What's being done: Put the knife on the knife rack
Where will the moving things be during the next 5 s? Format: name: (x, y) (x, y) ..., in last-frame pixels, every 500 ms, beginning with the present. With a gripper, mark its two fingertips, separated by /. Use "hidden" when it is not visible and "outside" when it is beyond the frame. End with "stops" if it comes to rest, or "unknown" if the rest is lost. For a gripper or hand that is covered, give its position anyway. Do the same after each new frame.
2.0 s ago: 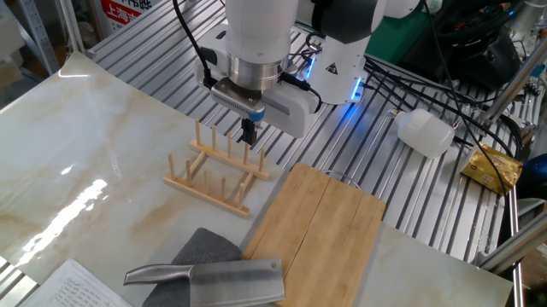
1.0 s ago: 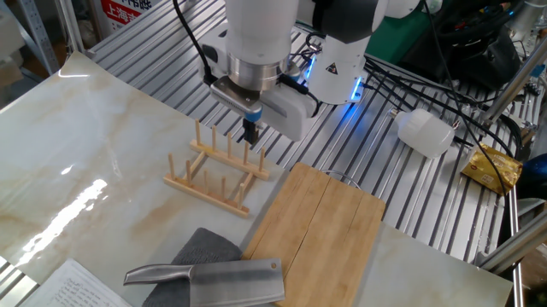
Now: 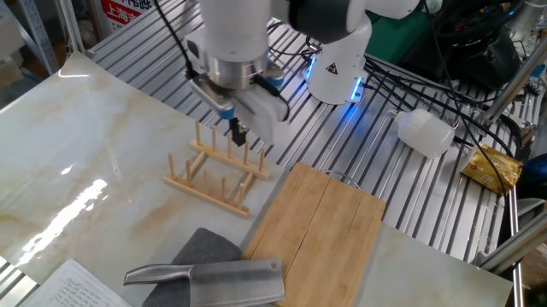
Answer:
gripper: (241, 142)/(241, 142) (235, 148)/(235, 148) (235, 149)/(235, 149) (235, 149)/(235, 149) (235, 149)/(235, 149) (232, 153)/(232, 153) (220, 172)/(220, 172) (203, 200)/(203, 200) (196, 219)/(196, 219) (189, 230)/(189, 230) (186, 242)/(186, 242)

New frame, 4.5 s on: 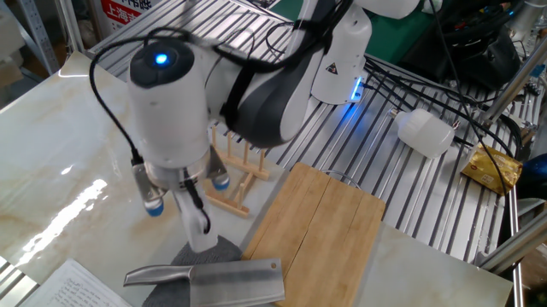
gripper: (191, 226)/(191, 226) (186, 242)/(186, 242) (182, 250)/(182, 250) (179, 253)/(179, 253) (179, 253)/(179, 253) (179, 253)/(179, 253) (175, 236)/(184, 274) (178, 237)/(184, 276) (179, 246)/(184, 285) (179, 258)/(184, 297) (176, 260)/(183, 299)

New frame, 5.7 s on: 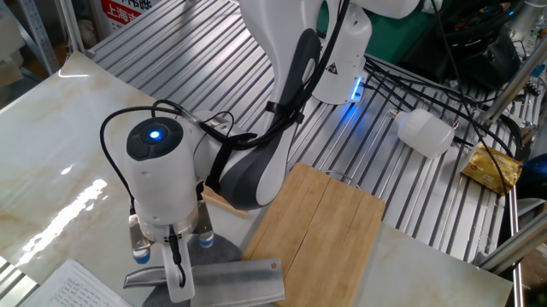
steel cleaver knife: (214, 281) (214, 280) (215, 280) (211, 273) (204, 263) (199, 253) (200, 250) (197, 247) (195, 246) stops
gripper: (177, 258)/(184, 296) (177, 258)/(184, 296) (177, 258)/(184, 296) (177, 264)/(179, 273) (170, 248)/(173, 258) (170, 241)/(172, 250) (171, 237)/(174, 247) (168, 231)/(170, 241) (164, 232)/(167, 242) stops

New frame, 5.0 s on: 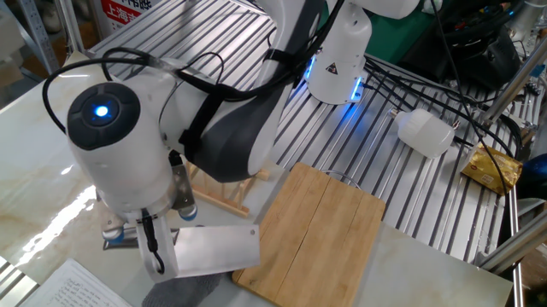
steel cleaver knife: (191, 248) (193, 241) (195, 231) (209, 195) (216, 164) (216, 147) (214, 136) (213, 126) (210, 123) (208, 126) (207, 135)
gripper: (163, 232)/(166, 242) (163, 230)/(165, 241) (170, 209)/(173, 220) (184, 175)/(187, 185) (190, 150)/(194, 160) (192, 132)/(196, 141) (193, 123)/(198, 132) (190, 116)/(196, 125) (187, 114)/(193, 123) (185, 118)/(191, 127) (184, 129)/(190, 139)

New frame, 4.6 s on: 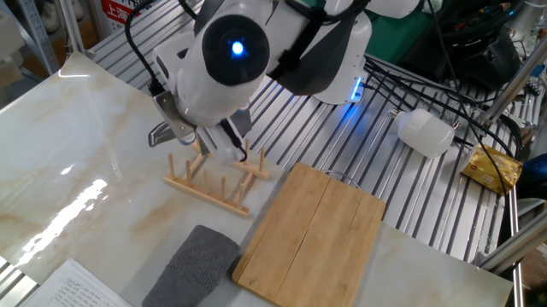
steel cleaver knife: (208, 127) (207, 137) (208, 146) (210, 155) (211, 161) (210, 166) (209, 171) (208, 176) (207, 181) stops
wooden peg rack: (218, 174) (218, 174) (219, 174) (221, 175) (224, 175) (225, 175) (226, 174) stops
gripper: (185, 119)/(190, 128) (184, 131)/(190, 140) (185, 135)/(191, 144) (188, 146)/(193, 154) (190, 155)/(195, 163) (191, 165)/(195, 174) (191, 167)/(195, 176) (191, 167)/(195, 176) (191, 167)/(195, 176) (185, 155)/(201, 188) (187, 152)/(205, 189)

